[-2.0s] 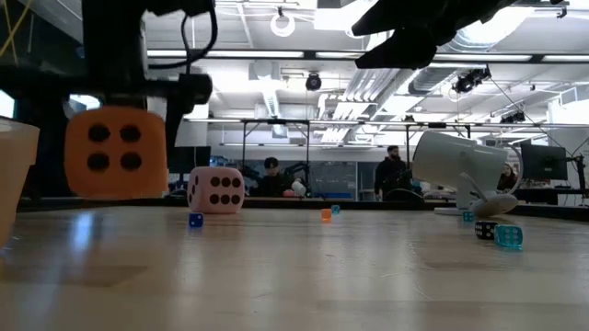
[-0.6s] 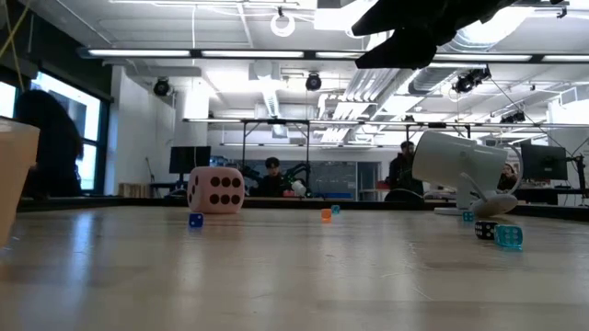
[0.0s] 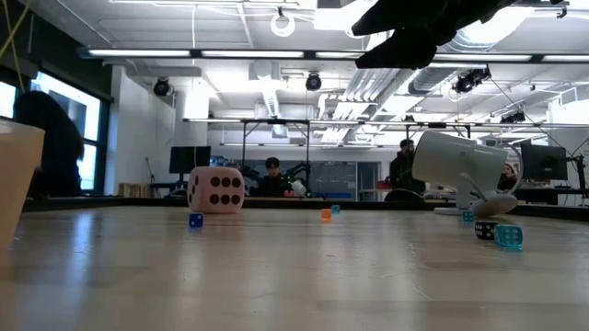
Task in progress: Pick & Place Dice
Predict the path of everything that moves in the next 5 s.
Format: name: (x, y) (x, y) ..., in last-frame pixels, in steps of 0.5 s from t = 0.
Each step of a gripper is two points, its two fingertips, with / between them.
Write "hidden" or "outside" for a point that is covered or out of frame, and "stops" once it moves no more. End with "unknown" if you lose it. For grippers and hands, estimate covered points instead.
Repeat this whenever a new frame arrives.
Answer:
orange plastic container: (14, 180) (14, 180) (18, 181) (23, 183) (28, 184) (29, 184) (41, 187) stops
robot's right gripper: (349, 32)/(354, 63) (349, 31)/(354, 63) (349, 31)/(354, 63) (349, 31)/(354, 63) (340, 6)/(350, 55) outside/(347, 51) outside/(347, 39) outside/(338, 11) outside/(341, 9) stops

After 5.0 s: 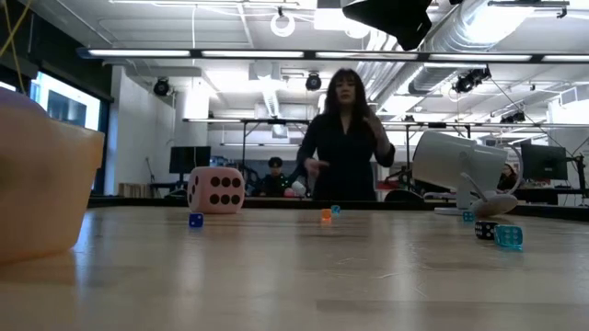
robot's right gripper: outside/(341, 10) outside/(341, 11) outside/(341, 11) outside/(341, 11) outside/(341, 10) outside outside outside outside outside outside

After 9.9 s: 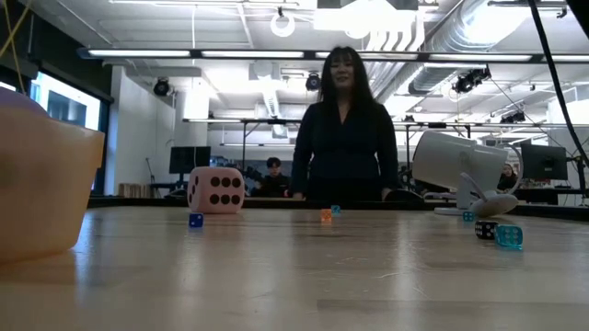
large orange die: hidden hidden (9, 20) (1, 24) (3, 33) hidden hidden hidden hidden hidden hidden
robot's left gripper: outside outside outside outside outside outside (84, 4)/outside (107, 24)/outside (148, 51)/(114, 29) (172, 56)/(155, 54) (170, 71)/(152, 80)

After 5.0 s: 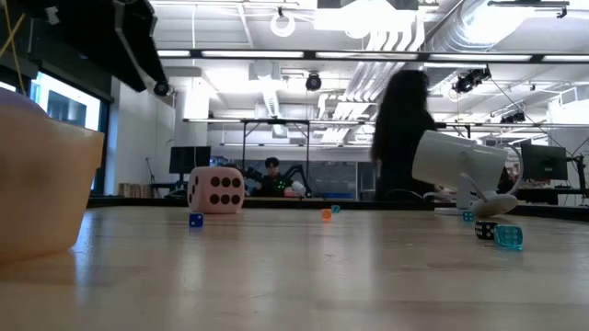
robot's left gripper: (170, 71)/(152, 80) (181, 72)/(173, 82) (204, 129)/(189, 137) (209, 155)/(187, 158) (219, 154)/(198, 157) (219, 155)/(197, 150) (214, 158)/(190, 154) (209, 163)/(180, 157) (205, 176)/(183, 172) (202, 201)/(184, 209) (197, 221)/(181, 234)

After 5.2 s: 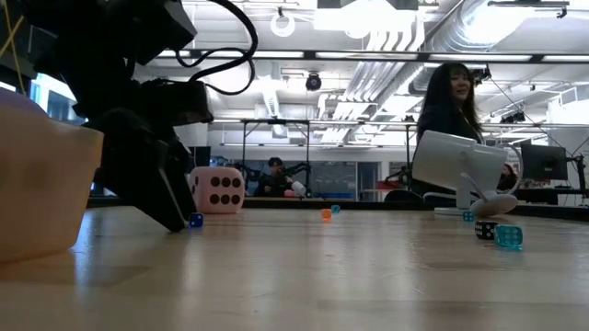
small dark blue die: (196, 220) (196, 220) (185, 214) (168, 205) (157, 200) hidden hidden hidden hidden hidden hidden
robot's left gripper: (195, 222)/(180, 234) (201, 219)/(190, 228) (204, 217)/(196, 225) (193, 224)/(191, 226) (135, 98)/(130, 97) outside outside outside outside outside outside

